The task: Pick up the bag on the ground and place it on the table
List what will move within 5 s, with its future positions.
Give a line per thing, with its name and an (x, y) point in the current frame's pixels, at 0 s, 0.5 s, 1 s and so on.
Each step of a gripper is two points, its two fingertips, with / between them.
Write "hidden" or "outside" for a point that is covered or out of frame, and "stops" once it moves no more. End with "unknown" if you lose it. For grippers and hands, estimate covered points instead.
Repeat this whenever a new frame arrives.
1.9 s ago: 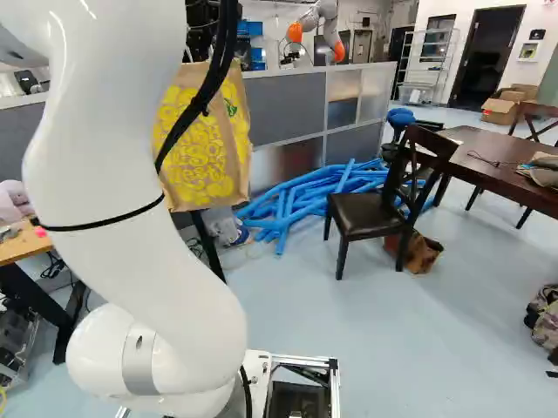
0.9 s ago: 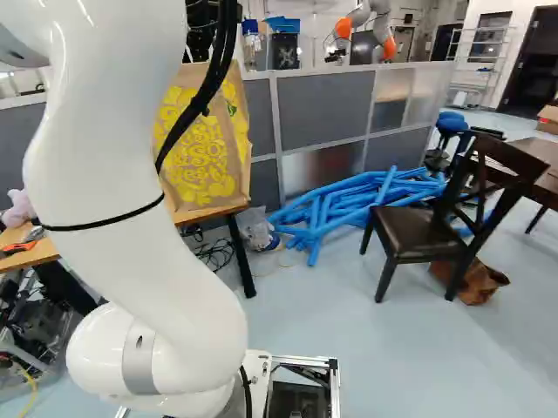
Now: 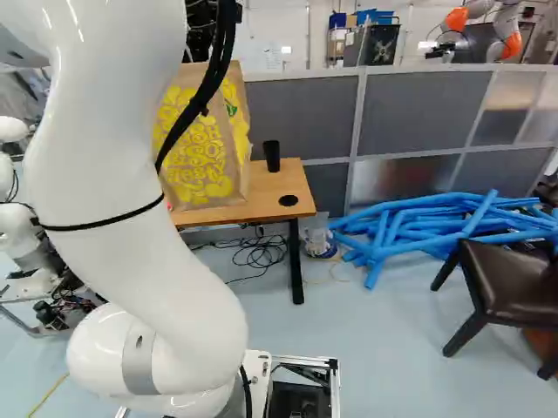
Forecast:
brown paper bag with yellow lemon print: (201, 135) (201, 135) (201, 135) (201, 135) (201, 135) (201, 135) (201, 135) (203, 134) (207, 134) (213, 134) (221, 135)

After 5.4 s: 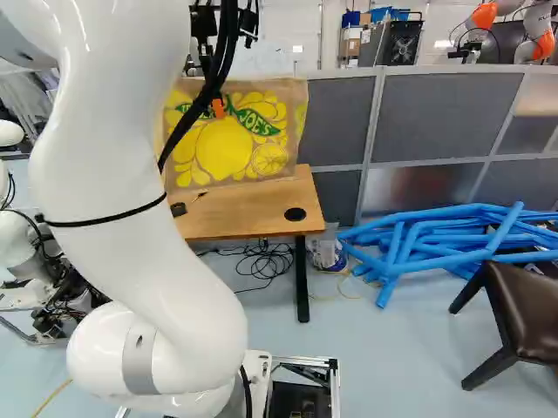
brown paper bag with yellow lemon print: (228, 135) (239, 144) (245, 156) (248, 166) (251, 176) (253, 184) stops
black gripper with orange fingertips: (220, 118)/(221, 116) (228, 130)/(229, 127) (232, 140)/(234, 138) (235, 150)/(237, 148) (238, 160)/(240, 157) (240, 169)/(242, 166) (241, 174)/(243, 171) (238, 174)/(247, 168) (231, 172)/(253, 162) (229, 168)/(253, 157) (227, 160)/(250, 149)

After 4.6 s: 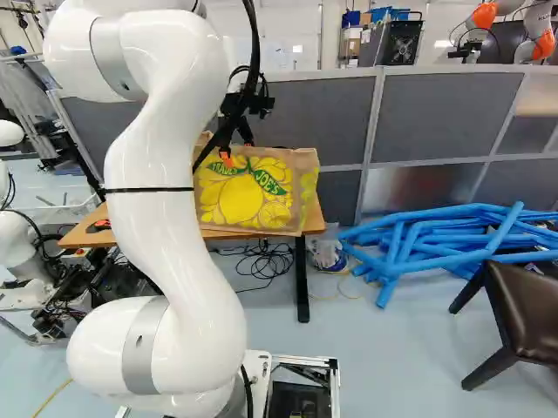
brown paper bag with yellow lemon print: (254, 188) (254, 188) (254, 188) (254, 188) (254, 188) (254, 188) (257, 181) (262, 170) (265, 163) stops
black gripper with orange fingertips: (229, 167)/(253, 157) (226, 158)/(249, 147) (232, 148)/(254, 137) (236, 138)/(258, 126) (234, 128)/(256, 115) (232, 117)/(255, 103) stops

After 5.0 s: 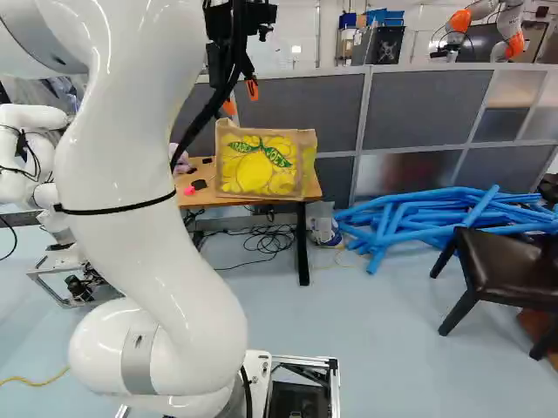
black gripper with orange fingertips: (232, 115)/(255, 100) (233, 117)/(255, 102) (237, 122)/(254, 106) (243, 130)/(253, 112) (250, 143)/(252, 121) (259, 155)/(254, 135) (266, 168)/(258, 150) (273, 179)/(262, 162) (278, 188)/(267, 174) (282, 195)/(271, 184) (282, 201)/(273, 192)

